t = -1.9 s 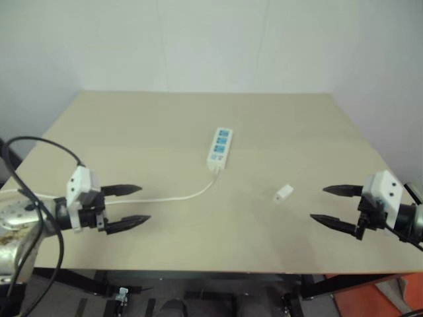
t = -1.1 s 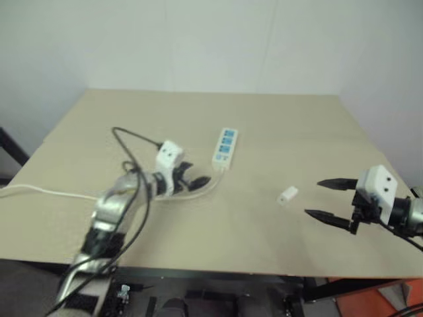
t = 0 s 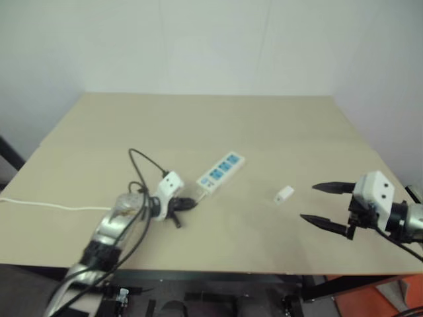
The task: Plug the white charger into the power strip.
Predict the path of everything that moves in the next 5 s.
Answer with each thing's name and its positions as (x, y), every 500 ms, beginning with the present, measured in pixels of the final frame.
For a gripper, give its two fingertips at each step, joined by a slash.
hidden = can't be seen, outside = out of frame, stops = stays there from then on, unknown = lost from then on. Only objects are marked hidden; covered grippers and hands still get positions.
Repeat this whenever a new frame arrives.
white power strip with blue sockets: (221, 172) (219, 176) (217, 179) (216, 182) (218, 185) (220, 193) (223, 204) (226, 215) stops
left gripper: (196, 201)/(198, 204) (198, 192)/(202, 202) (200, 184)/(206, 201) (203, 176)/(211, 197) (201, 179)/(209, 199) (201, 186)/(209, 206) (204, 194)/(210, 216) (207, 202)/(210, 226) stops
right gripper: (312, 187)/(300, 215) (310, 187)/(298, 215) (307, 186)/(295, 215) (305, 186)/(293, 215) (302, 184)/(291, 214) (297, 183)/(288, 213) (288, 182)/(288, 212) (280, 181)/(287, 211) (273, 182)/(288, 208) (268, 186)/(289, 206) (267, 190)/(287, 209)

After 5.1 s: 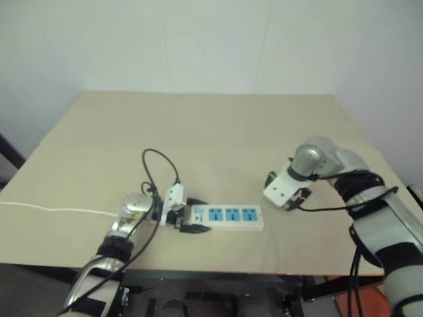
white charger: hidden hidden hidden hidden (212, 199) (213, 200) (215, 200) (215, 201) (215, 203) (218, 207) (218, 209)
right gripper: (267, 190)/(287, 209) (278, 192)/(287, 199) (251, 192)/(255, 200) (224, 191)/(222, 201) (206, 192)/(202, 203) (207, 193)/(203, 204) (209, 193)/(205, 204) (210, 195)/(206, 205) (210, 196)/(206, 207) (213, 199)/(209, 210) (212, 201)/(208, 213)

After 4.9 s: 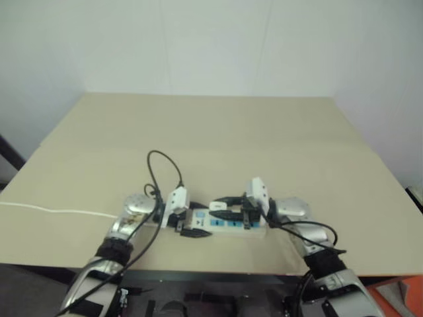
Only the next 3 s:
left gripper: (210, 208)/(212, 234) (207, 209)/(211, 234) (207, 209)/(210, 234) (201, 202)/(201, 230) (176, 197)/(176, 226) (151, 198)/(155, 227) (153, 194)/(157, 223)
right gripper: (213, 201)/(209, 213) (211, 201)/(207, 213) (210, 201)/(206, 225) (220, 201)/(217, 227) (267, 187)/(264, 214) (290, 186)/(284, 213) (289, 184)/(282, 211)

